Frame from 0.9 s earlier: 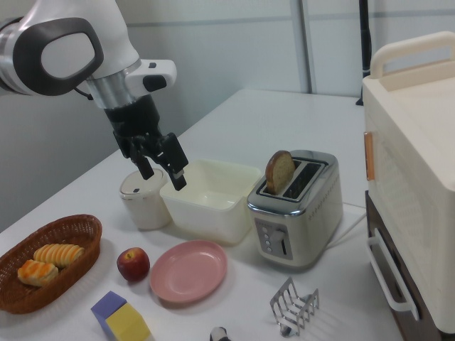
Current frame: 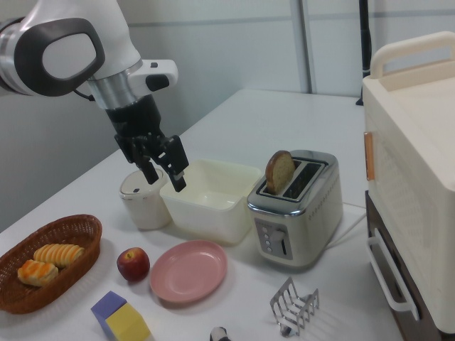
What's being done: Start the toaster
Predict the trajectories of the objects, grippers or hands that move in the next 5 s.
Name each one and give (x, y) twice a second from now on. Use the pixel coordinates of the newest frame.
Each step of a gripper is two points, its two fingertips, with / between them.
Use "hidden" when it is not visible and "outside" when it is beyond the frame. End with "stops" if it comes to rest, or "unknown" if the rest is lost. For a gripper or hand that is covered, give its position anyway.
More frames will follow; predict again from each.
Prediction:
toaster lever: (277, 235) (277, 235) (277, 235) (277, 235) (278, 239) (279, 244) (280, 249) (281, 252) (282, 255) (280, 246) (277, 235)
slice of bread: (280, 173) (280, 173) (280, 173) (280, 173) (281, 176) (282, 180) (283, 184) (284, 186) (284, 189) (282, 181) (280, 172)
gripper: (182, 188)/(156, 181) (181, 190)/(181, 189) (231, 206)/(231, 206) (266, 228)/(266, 228) (278, 236)/(278, 236) (280, 239)/(280, 239) (284, 248)/(284, 248) (285, 253)/(285, 253) (285, 253)/(285, 253) (271, 216)/(271, 216) (203, 185)/(202, 185)

